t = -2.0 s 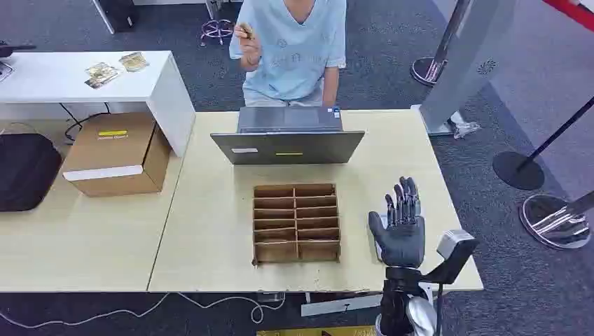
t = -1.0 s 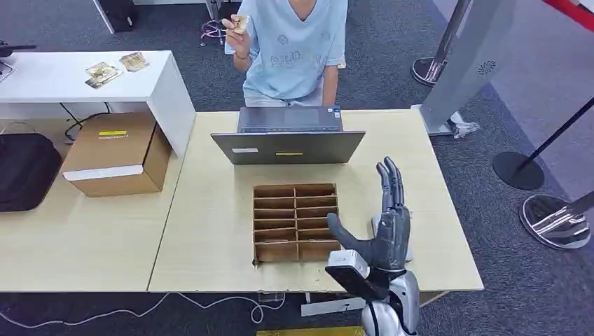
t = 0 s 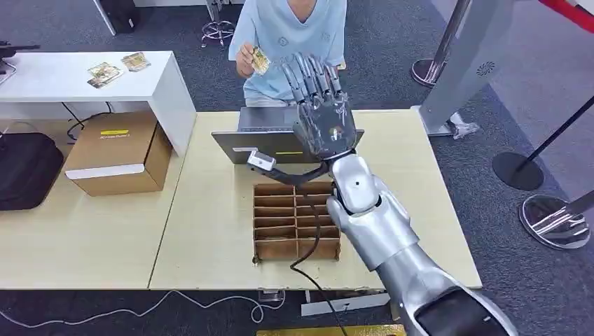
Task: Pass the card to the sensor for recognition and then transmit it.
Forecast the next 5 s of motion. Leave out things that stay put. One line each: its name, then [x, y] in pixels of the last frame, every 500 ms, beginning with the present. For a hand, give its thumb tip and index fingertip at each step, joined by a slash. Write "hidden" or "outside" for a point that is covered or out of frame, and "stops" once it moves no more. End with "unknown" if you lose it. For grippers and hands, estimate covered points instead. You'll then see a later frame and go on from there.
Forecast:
yellow-green printed card: [260, 61] [271, 54] [275, 75] [282, 82] [288, 63] [296, 52] [299, 55] [314, 51] [324, 59] [362, 91] [400, 122]
robot hand: [297, 126]/[284, 64] [290, 103]/[274, 45] [288, 97]/[269, 43] [290, 87]/[276, 47] [297, 69]/[294, 54] [299, 57]/[299, 43] [303, 58]/[305, 44] [325, 53]/[334, 38] [339, 57]/[350, 43] [375, 89]/[385, 78] [412, 122]/[421, 112]
human hand on the left: [256, 56]/[250, 48] [265, 49]/[264, 40] [267, 64]/[269, 57] [274, 70]/[276, 66] [278, 62]/[283, 56] [287, 57]/[295, 41] [298, 103]/[294, 109] stops

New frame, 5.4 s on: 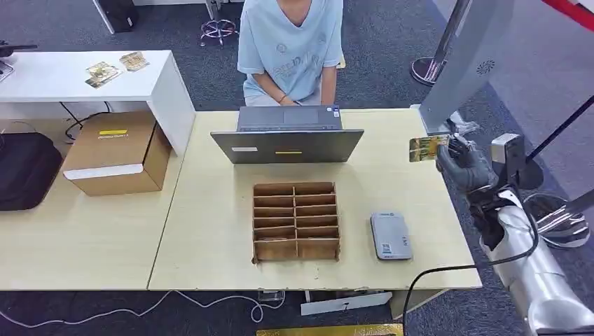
yellow-green printed card: [430, 148] [430, 173] [415, 196] [403, 204] [401, 203] [399, 201] [401, 206] [404, 214] [408, 223] [405, 227] [403, 229]
robot hand: [441, 148]/[449, 140] [441, 172]/[449, 165] [426, 196]/[433, 188] [415, 205]/[422, 196] [412, 204]/[420, 196] [409, 204]/[419, 197] [411, 208]/[420, 202] [414, 216]/[423, 212] [418, 225]/[426, 221] [415, 228]/[424, 224] [412, 230]/[421, 226]

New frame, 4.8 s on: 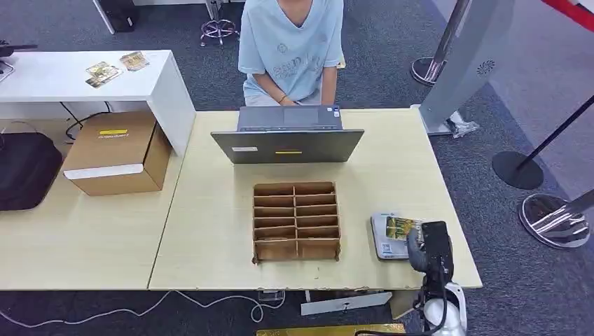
yellow-green printed card: [404, 229] [401, 229] [398, 230] [397, 233] [403, 221] [409, 209] [403, 193] [377, 170] [361, 140] [358, 102] [354, 79]
robot hand: [413, 230]/[422, 226] [410, 230]/[419, 226] [407, 231]/[416, 226] [406, 235]/[415, 228] [411, 223]/[420, 216] [416, 212]/[424, 204] [408, 196]/[415, 187] [381, 173]/[386, 163] [364, 143]/[368, 132] [363, 104]/[367, 92] [359, 81]/[364, 68]
human hand on the left: [298, 103]/[295, 110] [298, 103]/[295, 110] [298, 103]/[295, 110] [298, 103]/[295, 110] [298, 103]/[295, 110] [298, 103]/[295, 110] [298, 103]/[295, 110] [298, 103]/[295, 110] [298, 103]/[295, 110] [300, 102]/[297, 108] [305, 88]/[307, 97]

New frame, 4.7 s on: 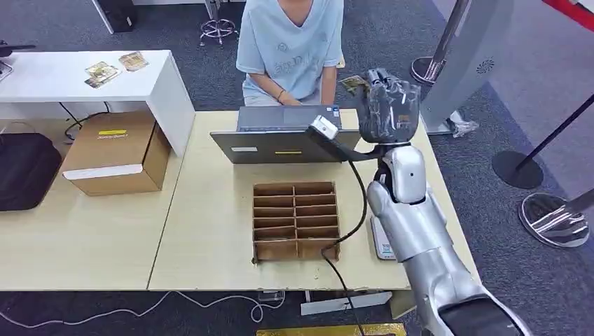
yellow-green printed card: [356, 86] [353, 74] [349, 69] [342, 76] [341, 79] [335, 87] [306, 49] [211, 35] [147, 40] [135, 59] [135, 59]
robot hand: [361, 88]/[367, 76] [357, 77]/[362, 63] [353, 72]/[358, 58] [345, 80]/[350, 65] [342, 85]/[344, 63] [340, 100]/[354, 32] [401, 110]/[422, 53] [420, 162]/[447, 135] [417, 207]/[453, 187] [378, 226]/[435, 189] [385, 219]/[414, 180]
human hand on the left: [301, 102]/[299, 108] [308, 79]/[312, 90] [323, 66]/[328, 81] [333, 73]/[339, 86] [329, 79]/[335, 91] [322, 84]/[329, 95] [301, 60]/[305, 64] [211, 36]/[208, 43] [148, 29]/[145, 38] [198, 43]/[192, 45] [296, 100]/[293, 109]
human hand on the right: [319, 116]/[321, 124] [320, 116]/[322, 124] [321, 116]/[323, 124] [321, 116]/[323, 124] [321, 116]/[323, 124] [321, 116]/[323, 124] [321, 116]/[323, 124] [322, 116]/[324, 124] [322, 116]/[323, 124] [309, 113]/[310, 122] [300, 108]/[299, 117]

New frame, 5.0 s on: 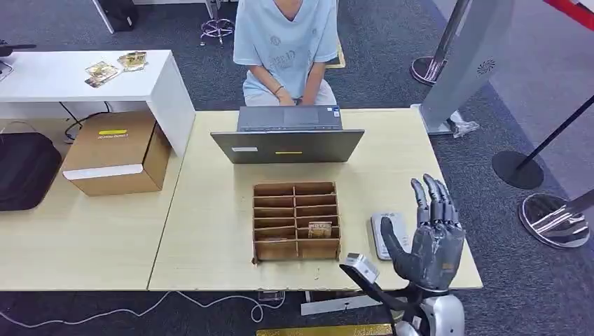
robot hand: [385, 219]/[414, 180] [367, 225]/[385, 187] [334, 239]/[343, 200] [334, 233]/[337, 223] [332, 235]/[337, 215] [330, 234]/[333, 216] [327, 235]/[331, 208] [324, 239]/[329, 209] [323, 241]/[325, 219] [321, 238]/[325, 213] [320, 233]/[324, 212]
human hand on the left: [296, 100]/[293, 109] [305, 100]/[304, 108] [325, 102]/[325, 109] [318, 101]/[317, 109] [311, 100]/[310, 108] [309, 100]/[308, 108] [306, 100]/[305, 108] stops
human hand on the right: [300, 108]/[299, 117] [307, 107]/[307, 116] [316, 108]/[318, 116] [314, 108]/[315, 116] [310, 106]/[309, 114] stops

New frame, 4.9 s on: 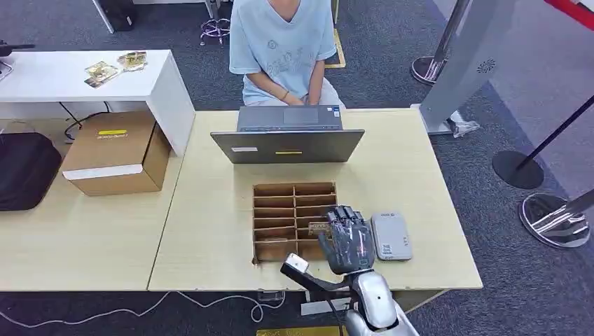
tan printed card: [319, 230] [319, 230] [319, 230] [319, 230] [319, 229] [320, 225] [322, 218] [325, 212] [327, 201] [324, 164] [310, 115]
robot hand: [320, 233]/[324, 213] [320, 233]/[322, 210] [320, 232]/[321, 214] [319, 231]/[320, 218] [319, 230]/[319, 219] [320, 227]/[320, 216] [321, 222]/[323, 211] [324, 217]/[326, 206] [327, 209]/[328, 198] [324, 174]/[326, 162] [310, 124]/[311, 113]

